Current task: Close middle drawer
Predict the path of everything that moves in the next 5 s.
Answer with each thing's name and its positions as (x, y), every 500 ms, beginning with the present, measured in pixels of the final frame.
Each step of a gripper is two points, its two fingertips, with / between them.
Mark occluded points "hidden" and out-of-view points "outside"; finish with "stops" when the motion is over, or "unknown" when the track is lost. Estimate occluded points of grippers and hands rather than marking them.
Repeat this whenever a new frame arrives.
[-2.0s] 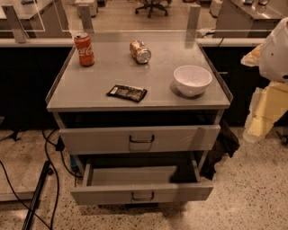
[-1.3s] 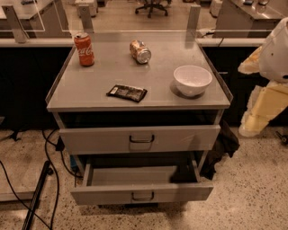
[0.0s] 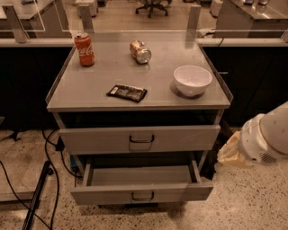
robot gripper: (219, 155)/(219, 161) (215, 168)/(214, 175) (212, 176)/(212, 182) (213, 191)/(213, 198) (209, 206)/(209, 211) (202, 213)/(202, 219) (200, 216)/(200, 221) (195, 215)/(195, 220) (188, 211)/(189, 216) (183, 207)/(184, 211) (179, 203)/(180, 207)

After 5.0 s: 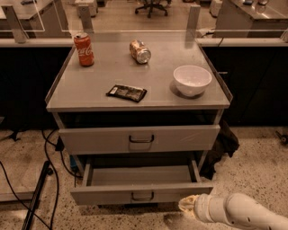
gray drawer with black handle: (141, 179) (141, 179) (141, 179) (141, 177) (141, 173) (141, 171) (141, 167) (141, 162) (141, 160) stops
robot gripper: (179, 203)/(180, 207) (176, 199)/(176, 203) (173, 196)/(174, 200) (170, 193)/(171, 197) (167, 188)/(167, 192) (167, 185)/(167, 189) (166, 180)/(166, 184) (165, 175)/(165, 179) (164, 173)/(164, 177) (164, 175)/(164, 179) (167, 182)/(167, 186)

